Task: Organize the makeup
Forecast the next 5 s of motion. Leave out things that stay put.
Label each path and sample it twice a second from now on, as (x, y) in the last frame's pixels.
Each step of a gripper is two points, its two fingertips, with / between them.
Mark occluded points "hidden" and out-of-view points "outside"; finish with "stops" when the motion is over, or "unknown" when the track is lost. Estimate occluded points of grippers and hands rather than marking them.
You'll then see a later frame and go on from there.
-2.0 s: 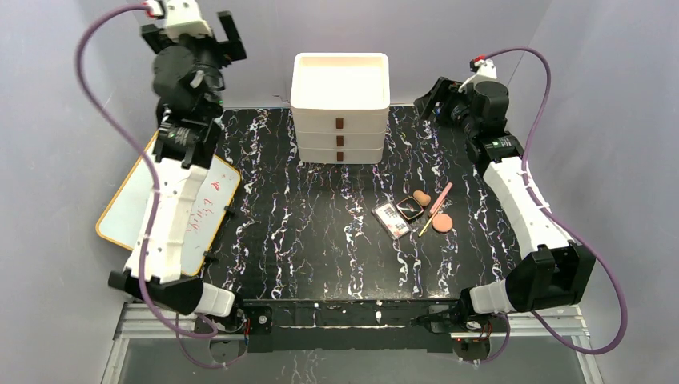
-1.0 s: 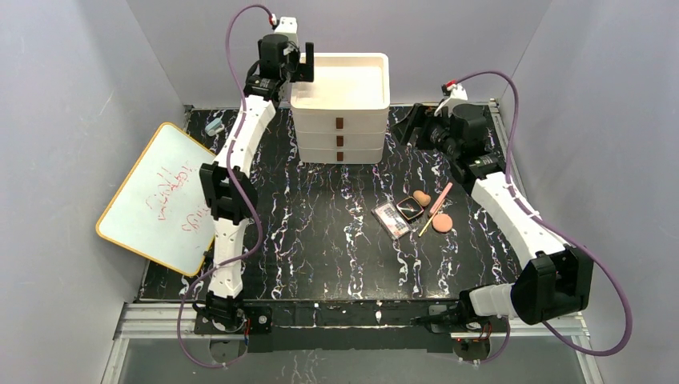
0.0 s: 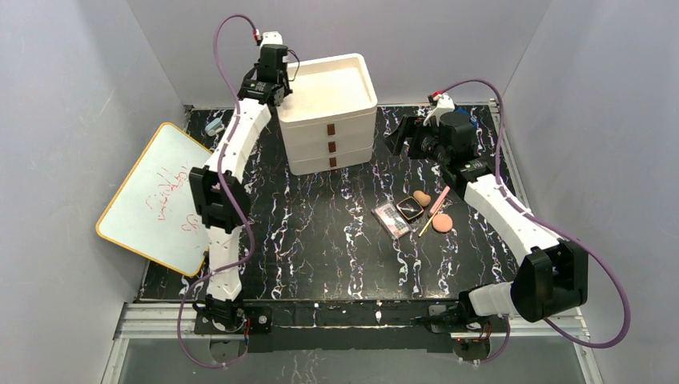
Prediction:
white three-drawer organizer: (328, 114) (295, 134) (290, 139) (288, 137) (288, 136) (287, 135) (284, 134) (283, 134) (283, 134) (289, 135) (298, 139)
left gripper: (278, 89)/(289, 90) (248, 111)/(257, 116) (245, 119)/(254, 124) stops
right gripper: (389, 148)/(412, 157) (329, 169)/(347, 175) (308, 172)/(324, 173) (304, 165)/(316, 167) (304, 162)/(316, 163) (300, 161)/(313, 162) (298, 158)/(310, 159) (297, 156)/(309, 156) (299, 152)/(305, 151) (325, 163)/(330, 161) (347, 175)/(353, 173)

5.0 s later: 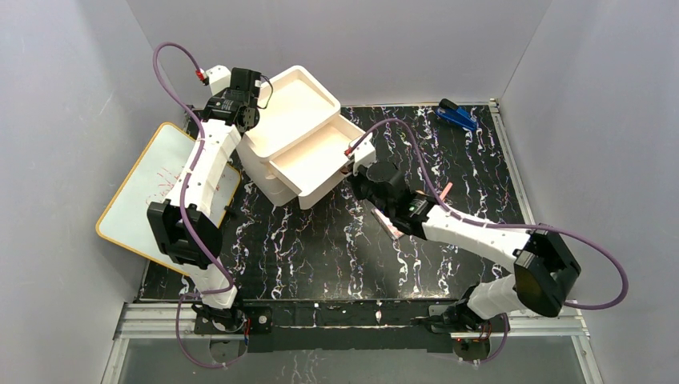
orange makeup sponge: (421, 197) (421, 197) (421, 197) (421, 197) (422, 182) (406, 134) (358, 121) hidden (327, 168) stops
right gripper: (344, 175)/(349, 173) (396, 178)/(416, 181) (400, 192)/(425, 194) (408, 195)/(428, 197) (416, 182)/(428, 182) (402, 134)/(412, 137) (353, 128)/(361, 131) (342, 133)/(355, 137) (361, 131)/(382, 132) (408, 183)/(427, 193) (442, 215)/(457, 230)

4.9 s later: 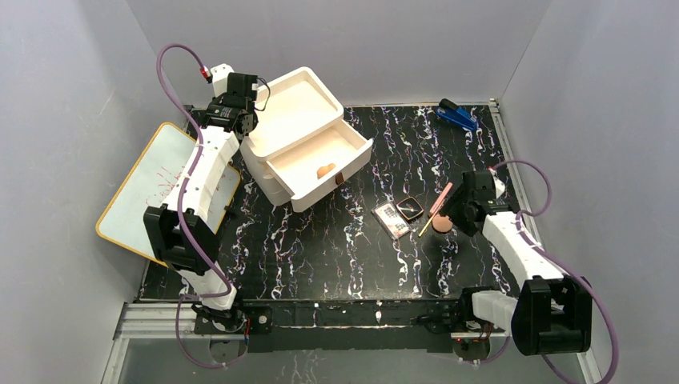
round peach powder puff: (442, 223) (440, 217) (445, 186) (396, 138) (323, 132) (299, 167) (298, 169) (298, 169) (297, 168) (286, 157) hidden
right gripper: (442, 214)/(459, 231) (442, 216)/(450, 225) (448, 192)/(453, 197) (401, 142)/(406, 147) (328, 134)/(334, 139) (310, 164)/(328, 161) (354, 157)/(380, 156) (375, 215)/(397, 214) (345, 210)/(366, 210) (309, 192)/(331, 187) (291, 171)/(312, 167)

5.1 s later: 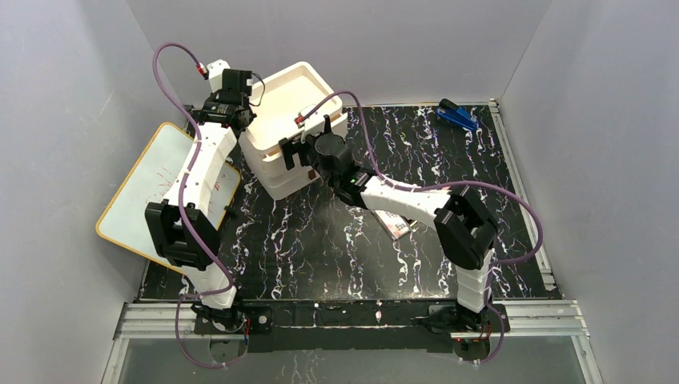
white three-drawer organizer: (292, 129) (298, 133) (297, 133) (294, 128) (294, 128) (296, 130) (304, 133) (314, 139) stops
left gripper: (241, 116)/(250, 121) (245, 115)/(255, 119) (245, 115)/(255, 119) (244, 115)/(254, 119) (244, 115)/(254, 119) (246, 115)/(255, 119) (251, 116)/(261, 120) (257, 115)/(267, 120) stops
right gripper: (287, 167)/(309, 163) (316, 172)/(338, 169) (306, 186)/(327, 182) (299, 180)/(319, 176) (313, 170)/(321, 169) (316, 162)/(322, 161) (328, 173)/(333, 170) (344, 187)/(349, 185) (358, 196)/(367, 195) (389, 198)/(409, 200) (392, 205)/(416, 208)

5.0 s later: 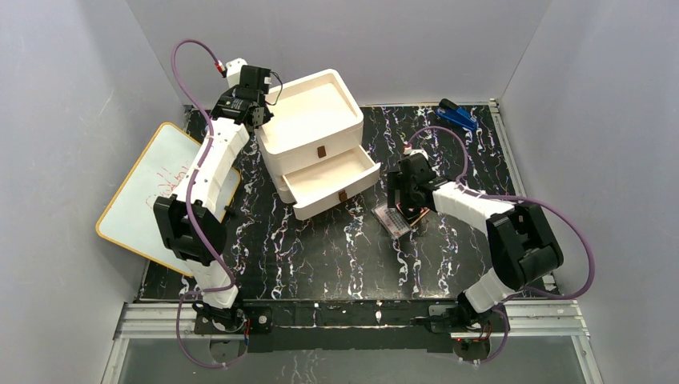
black square compact: (410, 208) (411, 212) (415, 216) (415, 216) (415, 217) (414, 217) (416, 213) (414, 180) (368, 134) (349, 154) (344, 168)
right gripper: (392, 206)/(416, 209) (397, 206)/(418, 210) (408, 202)/(422, 203) (403, 196)/(426, 204) (403, 195)/(427, 211) (402, 209)/(426, 225) (405, 208)/(426, 221) (402, 174)/(423, 188) (354, 131)/(376, 144) (335, 151)/(360, 161) (330, 165)/(356, 175)

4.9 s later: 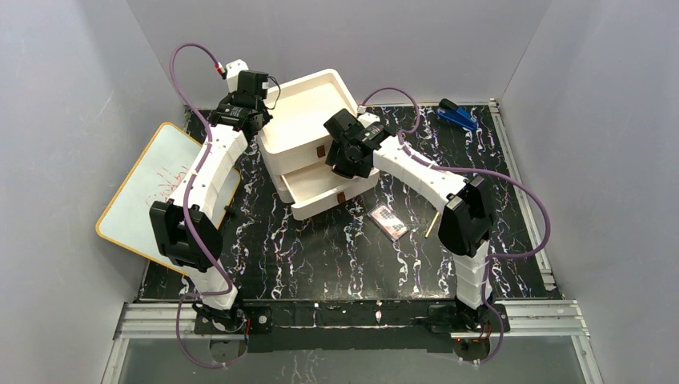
right gripper: (330, 164)/(355, 175) (329, 165)/(358, 176) (331, 149)/(360, 152) (374, 186)/(400, 183) (377, 211)/(401, 203) (378, 222)/(401, 211) (378, 223)/(401, 212) (383, 234)/(405, 224) (384, 237)/(406, 227) (382, 231)/(401, 222) (379, 229)/(398, 221)

